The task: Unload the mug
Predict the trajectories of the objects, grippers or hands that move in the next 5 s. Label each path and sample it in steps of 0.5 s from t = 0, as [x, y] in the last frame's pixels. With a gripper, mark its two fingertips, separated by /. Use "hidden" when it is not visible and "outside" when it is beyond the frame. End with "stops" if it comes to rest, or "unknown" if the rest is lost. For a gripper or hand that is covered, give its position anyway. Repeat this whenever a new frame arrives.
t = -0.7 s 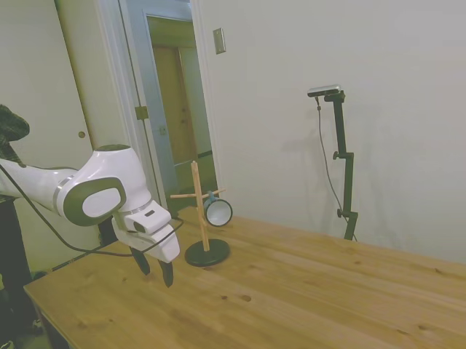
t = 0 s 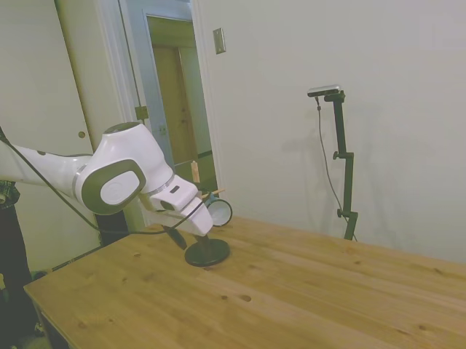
gripper: [208, 256]/[185, 248] [241, 226]/[216, 223] [255, 219]/[229, 218] [251, 214]/[225, 214] [252, 214]/[226, 216] [247, 216]/[223, 218] [245, 211]/[222, 214] [242, 210]/[223, 212] [235, 210]/[227, 211] [233, 210]/[232, 210] [232, 207]/[232, 207]

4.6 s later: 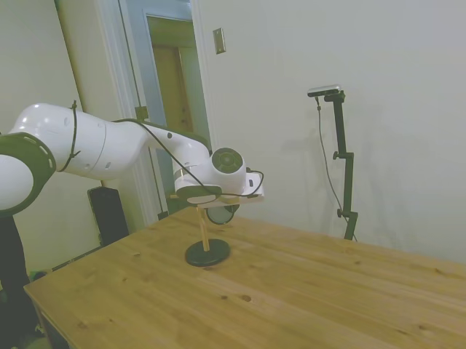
blue enamel mug: [221, 209] [224, 205] [228, 202] [232, 198] [256, 198] [241, 223] [233, 254] [240, 285] [251, 298] [254, 304] [257, 309]
gripper: [233, 210]/[233, 210] [232, 206]/[232, 206] [235, 202]/[235, 202] [245, 199]/[245, 199] [271, 198]/[271, 198] [262, 215]/[262, 215] [251, 256]/[251, 256] [256, 296]/[256, 296] [274, 313]/[274, 313] [276, 320]/[276, 320] [280, 316]/[275, 314]

